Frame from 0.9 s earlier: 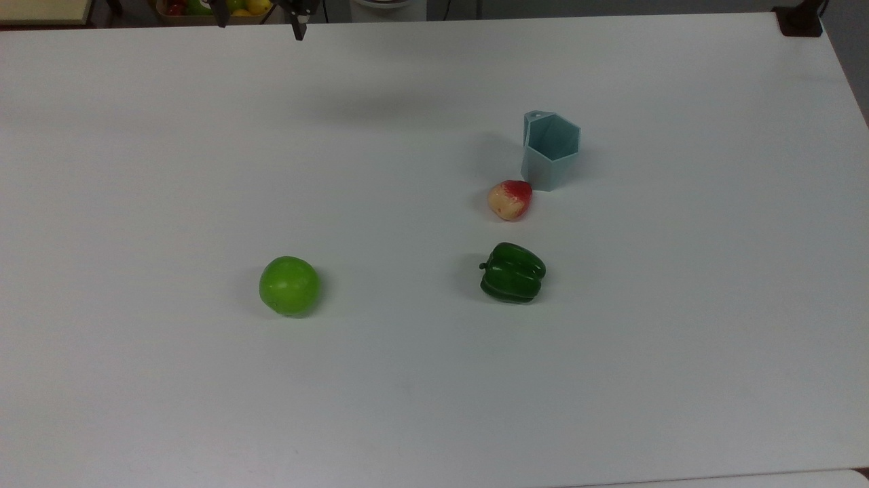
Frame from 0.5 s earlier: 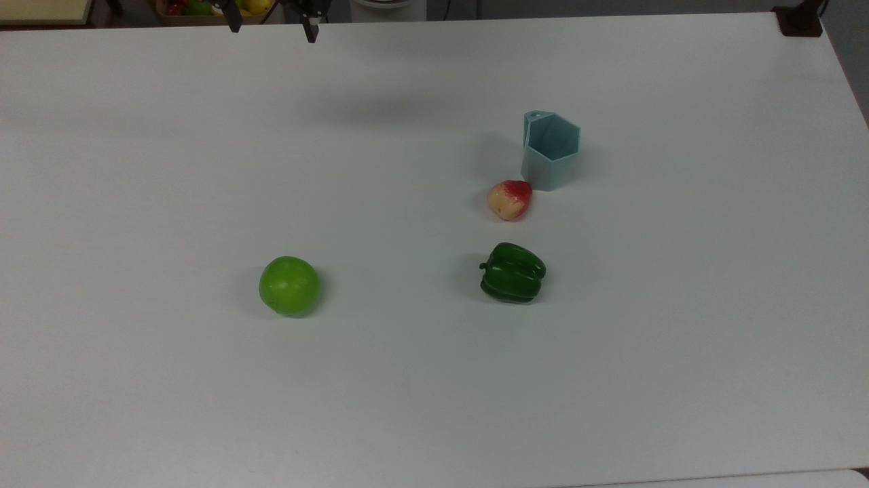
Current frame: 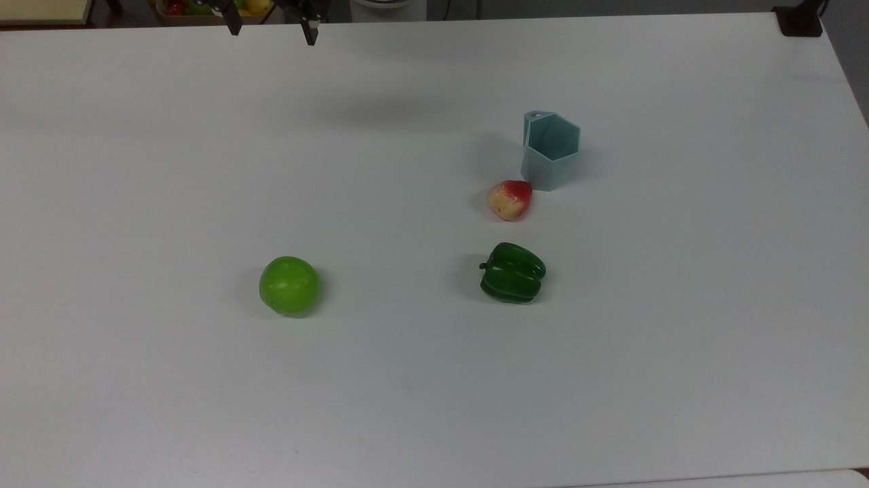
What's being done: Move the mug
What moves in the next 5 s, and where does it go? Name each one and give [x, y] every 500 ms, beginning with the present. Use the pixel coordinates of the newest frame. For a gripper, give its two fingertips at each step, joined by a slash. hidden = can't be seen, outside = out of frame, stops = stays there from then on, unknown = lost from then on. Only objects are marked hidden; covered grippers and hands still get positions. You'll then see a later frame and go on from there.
teal hexagonal mug: [550, 150] [550, 150] [550, 150] [550, 150] [550, 150] [550, 150] [553, 152] [562, 155] [567, 158] [567, 147] [518, 115]
gripper: [243, 32]/[311, 41] [257, 62]/[325, 68] [356, 83]/[424, 68] [462, 85]/[520, 60] [510, 96]/[558, 69] [518, 119]/[558, 96] [523, 128]/[558, 108] [528, 129]/[550, 117] [533, 127]/[544, 121] [537, 123]/[549, 117] [495, 78]/[508, 72]

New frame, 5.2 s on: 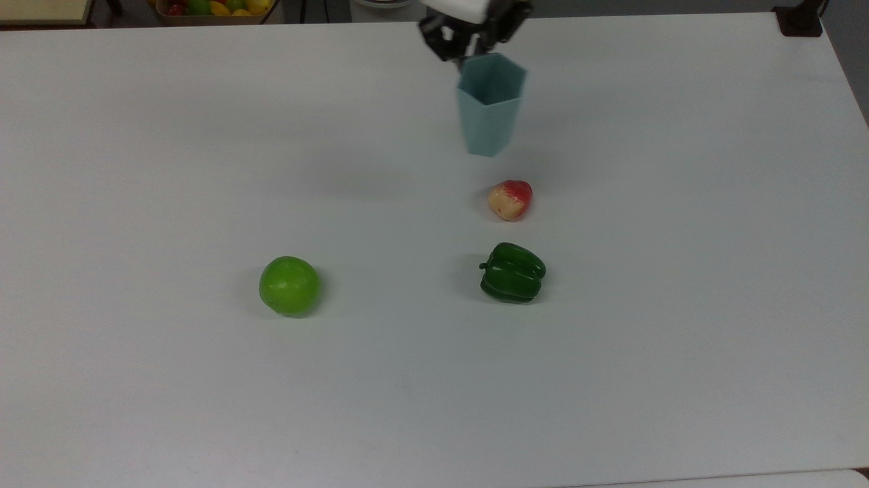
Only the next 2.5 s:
teal hexagonal mug: [490, 103] [389, 122] [369, 156] [369, 172] stops
gripper: [459, 68]/[474, 64] [372, 82]/[388, 79] [359, 120]/[374, 117] [358, 136]/[372, 133] [358, 137]/[374, 133] [327, 131]/[385, 123]

